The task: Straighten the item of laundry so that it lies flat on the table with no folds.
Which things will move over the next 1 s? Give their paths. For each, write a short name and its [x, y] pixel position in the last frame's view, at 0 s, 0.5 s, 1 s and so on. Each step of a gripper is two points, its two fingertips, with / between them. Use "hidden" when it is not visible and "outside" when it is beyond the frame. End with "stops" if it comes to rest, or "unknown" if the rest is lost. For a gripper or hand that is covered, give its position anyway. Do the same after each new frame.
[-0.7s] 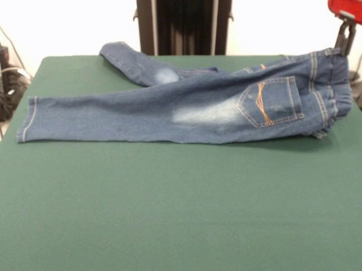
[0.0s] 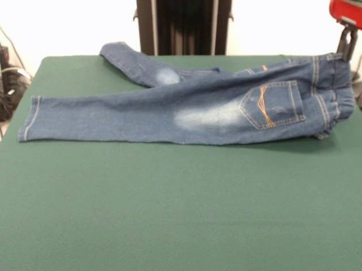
blue jeans: [204, 103] [227, 102] [268, 101]
gripper: [347, 58]/[347, 58] outside outside

